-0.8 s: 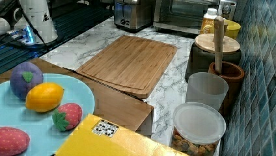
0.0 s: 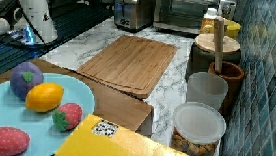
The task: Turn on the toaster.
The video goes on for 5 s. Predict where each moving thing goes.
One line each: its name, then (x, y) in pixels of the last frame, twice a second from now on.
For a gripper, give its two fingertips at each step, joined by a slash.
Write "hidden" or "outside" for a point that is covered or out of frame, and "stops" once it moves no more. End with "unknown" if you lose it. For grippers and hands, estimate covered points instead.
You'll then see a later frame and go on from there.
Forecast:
toaster lever: (122, 4) (122, 4) (122, 4) (122, 4) (122, 4) (122, 4) (122, 6) (122, 9) (122, 11) (122, 15) (122, 16)

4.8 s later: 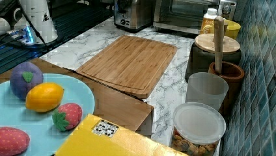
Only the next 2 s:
robot gripper: (121, 12)/(124, 13) (121, 9)/(124, 10) (121, 6)/(125, 7) (121, 3)/(125, 4) (122, 1)/(125, 2)

